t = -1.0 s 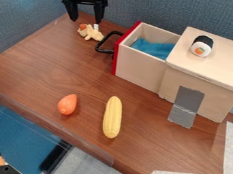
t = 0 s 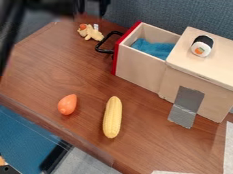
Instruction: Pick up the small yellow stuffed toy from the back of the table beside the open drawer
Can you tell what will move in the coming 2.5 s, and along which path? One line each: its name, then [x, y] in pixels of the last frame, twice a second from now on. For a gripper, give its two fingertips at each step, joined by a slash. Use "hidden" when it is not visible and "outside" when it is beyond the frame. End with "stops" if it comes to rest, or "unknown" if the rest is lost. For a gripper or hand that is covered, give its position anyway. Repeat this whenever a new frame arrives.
small yellow stuffed toy: [90, 33] [90, 33] [89, 34] [78, 44] [62, 59] [49, 71]
black robot gripper: [80, 15]/[102, 17] [75, 30]/[95, 33] [76, 35]/[91, 38] [67, 45]/[79, 46] [49, 58]/[62, 60] [35, 69]/[49, 70]

